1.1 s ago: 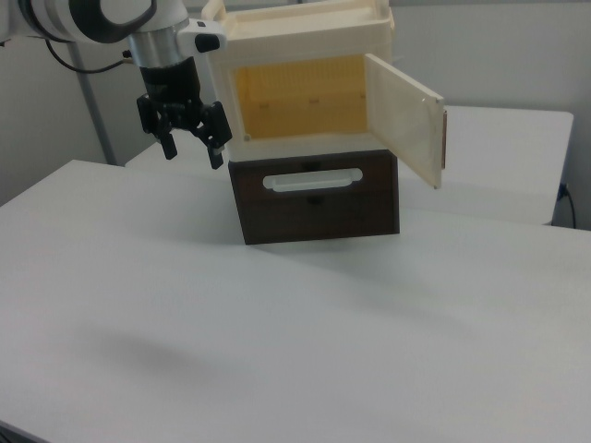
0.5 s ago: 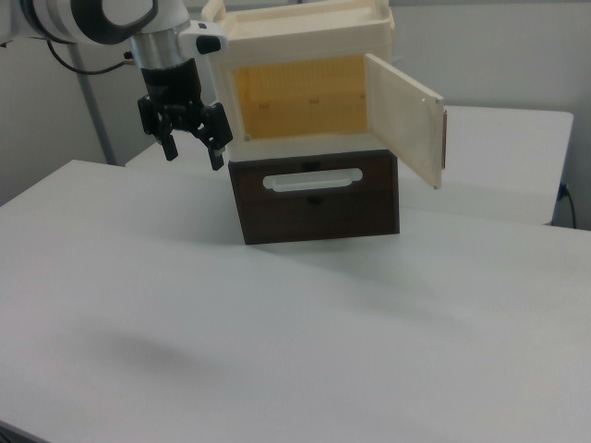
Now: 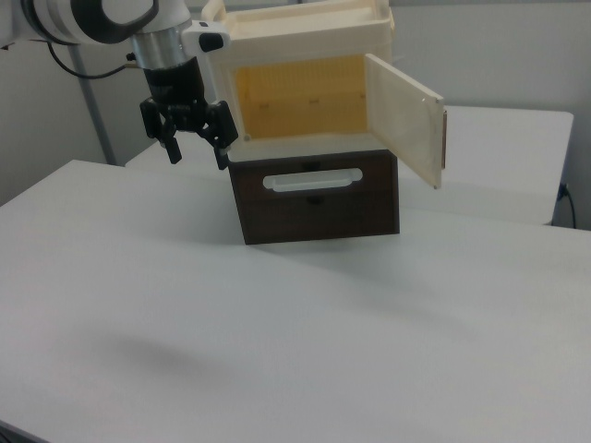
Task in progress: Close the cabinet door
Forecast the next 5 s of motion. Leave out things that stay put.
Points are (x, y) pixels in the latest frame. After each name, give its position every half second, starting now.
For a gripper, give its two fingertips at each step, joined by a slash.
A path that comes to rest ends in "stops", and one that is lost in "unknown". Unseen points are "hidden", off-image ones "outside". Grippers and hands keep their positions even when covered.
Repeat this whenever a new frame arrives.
cream cabinet door with copper handle: (404, 118) (404, 118) (404, 118) (404, 118) (404, 118) (403, 119) (403, 119) (394, 121) (372, 119) (343, 111) (314, 104)
gripper: (224, 167)/(180, 162) (242, 148)/(231, 146) (297, 89)/(296, 88) (369, 66)/(369, 66) (405, 61)/(405, 61) (438, 78)/(438, 78) (441, 82)/(441, 81) (430, 85)/(430, 84) (409, 107)/(409, 107) (336, 127)/(336, 126) (294, 104)/(294, 104)

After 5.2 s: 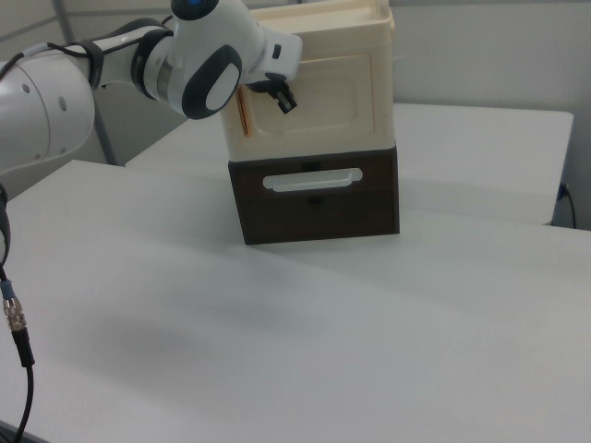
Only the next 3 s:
gripper: (292, 102)/(291, 102) (297, 94)/(296, 94) (297, 93)/(297, 93) (266, 140)/(265, 140) (211, 162)/(204, 158) (189, 164)/(154, 153) (209, 155)/(167, 147)

